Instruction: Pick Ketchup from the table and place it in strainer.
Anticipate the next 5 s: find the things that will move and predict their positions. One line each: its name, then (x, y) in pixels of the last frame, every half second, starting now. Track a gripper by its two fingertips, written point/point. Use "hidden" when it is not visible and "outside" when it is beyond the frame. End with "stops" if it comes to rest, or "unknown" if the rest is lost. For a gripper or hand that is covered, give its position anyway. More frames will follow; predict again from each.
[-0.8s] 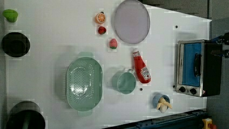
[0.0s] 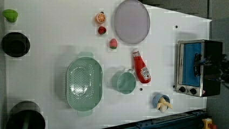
red ketchup bottle: (142, 68) (142, 68) (142, 68) (141, 68) (142, 68) (148, 67) (165, 64) (168, 63) (141, 68) (107, 75) (94, 77)
black robot gripper: (199, 63)/(194, 64) (173, 67)/(171, 67) (149, 70)/(150, 70) (142, 72)/(144, 72) (136, 74)/(139, 74) (142, 75)/(144, 74) (158, 73)/(160, 73) (160, 75)/(162, 76) (132, 81)/(136, 80) (97, 86)/(102, 85) (93, 80)/(99, 80)

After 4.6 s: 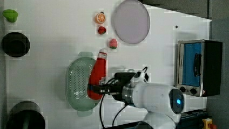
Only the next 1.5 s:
red ketchup bottle: (98, 77) (92, 78) (87, 79) (85, 79)
black robot gripper: (88, 87)/(93, 87) (96, 78)/(101, 78) (103, 68)/(109, 69) (157, 58)/(153, 49)

